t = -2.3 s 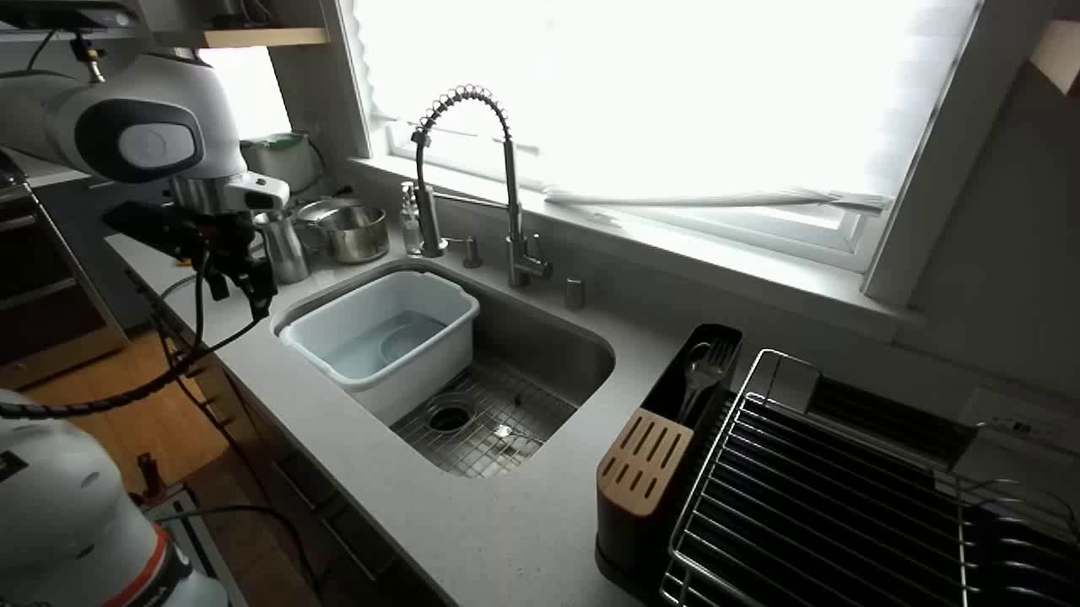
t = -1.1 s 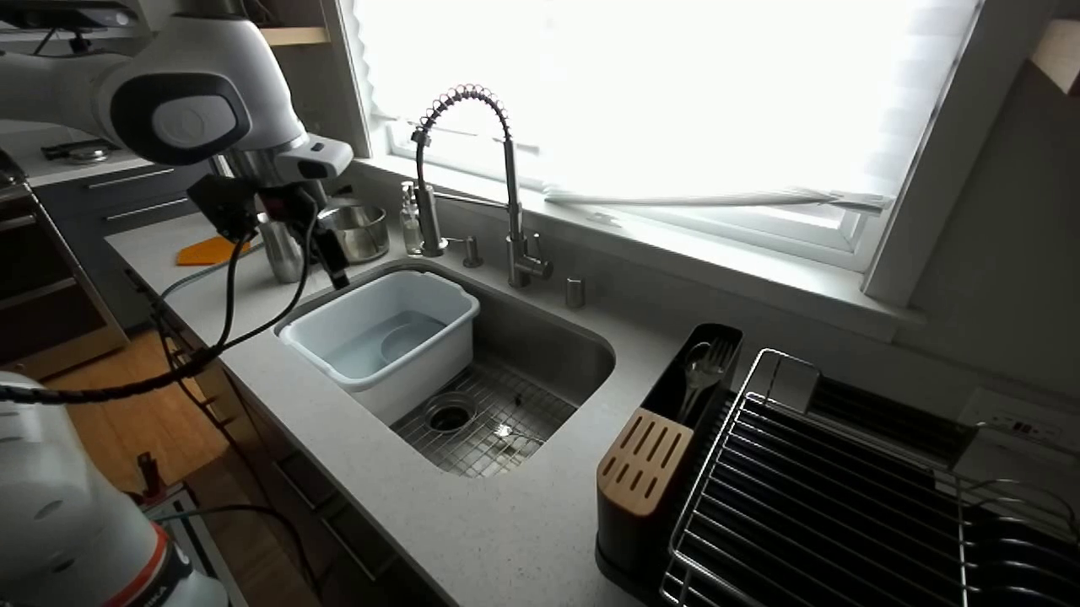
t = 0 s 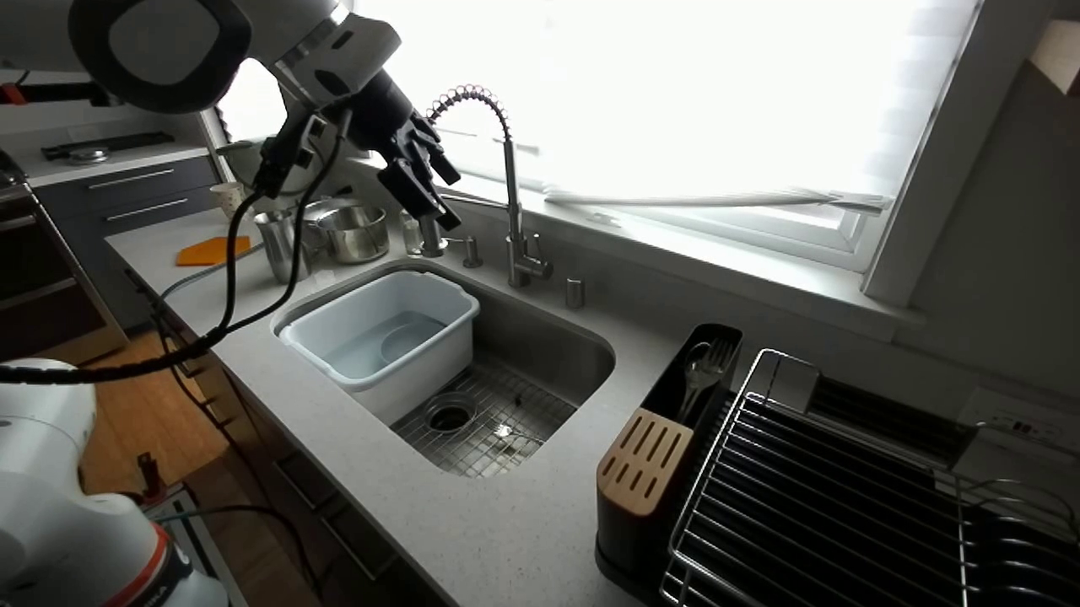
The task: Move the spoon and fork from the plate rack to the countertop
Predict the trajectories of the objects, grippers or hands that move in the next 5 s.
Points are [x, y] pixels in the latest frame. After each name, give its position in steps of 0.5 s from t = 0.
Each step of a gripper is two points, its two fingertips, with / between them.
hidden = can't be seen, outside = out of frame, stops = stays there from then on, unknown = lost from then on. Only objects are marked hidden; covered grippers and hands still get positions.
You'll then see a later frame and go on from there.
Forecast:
gripper: [458, 227]/[458, 187] [458, 227]/[459, 186] [505, 240]/[508, 200] [604, 285]/[600, 246] [674, 307]/[664, 265] [706, 331]/[691, 288] [717, 353]/[699, 308] [725, 362]/[713, 339] [730, 370]/[708, 329] [726, 364]/[713, 341] [719, 345]/[718, 344]

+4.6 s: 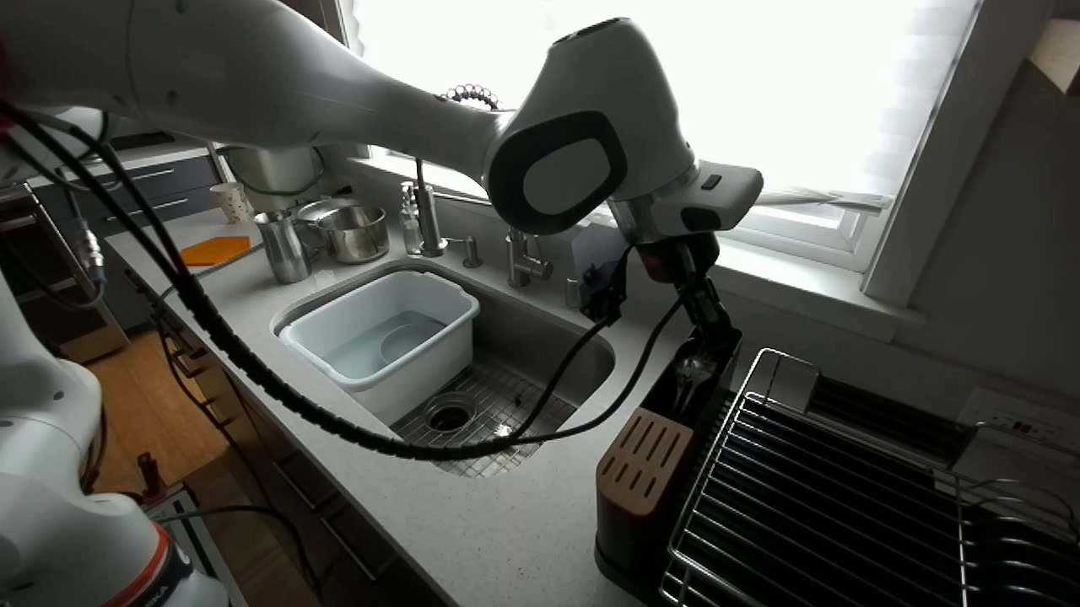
metal spoon: [680, 411] [678, 401] [678, 399] [680, 401] [681, 403] [683, 398] [689, 341] [673, 279] [626, 276] [581, 335] [574, 394]
metal fork: [690, 405] [686, 395] [686, 392] [687, 394] [688, 396] [690, 391] [695, 334] [680, 273] [635, 272] [590, 334] [583, 395]
gripper: [725, 361]/[714, 344] [718, 342]/[717, 341] [717, 340]/[710, 330] [709, 355]/[697, 340] [694, 361]/[690, 356] [696, 353]/[693, 349] [700, 288]/[697, 284] [697, 206]/[694, 203] [645, 221]/[643, 219] [606, 289]/[606, 286] [610, 356]/[610, 353]

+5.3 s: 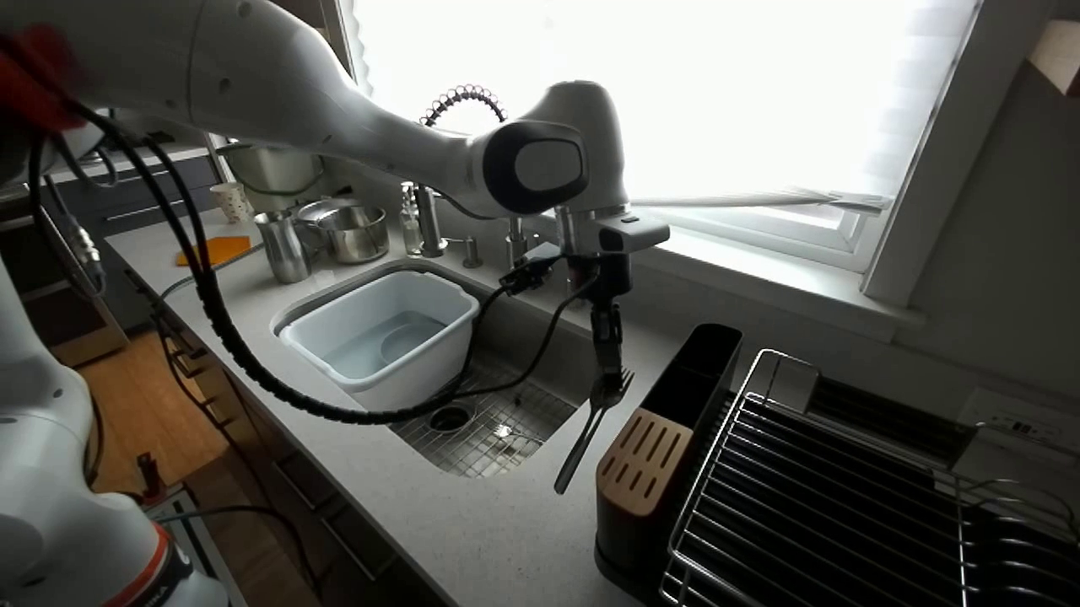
metal spoon: [584, 430] [578, 457] [572, 469] [567, 477] [564, 467] [564, 461] stops
metal fork: [592, 430] [585, 459] [579, 472] [574, 481] [569, 472] [569, 466] [569, 468] [570, 471] stops
gripper: [616, 389]/[616, 386] [610, 422]/[610, 419] [608, 438]/[607, 435] [612, 451]/[612, 448] [609, 448]/[609, 445] [612, 443]/[612, 440] [611, 450]/[612, 446] [619, 455]/[620, 444] [621, 451]/[624, 419] [632, 396]/[633, 359] [624, 328]/[625, 293]

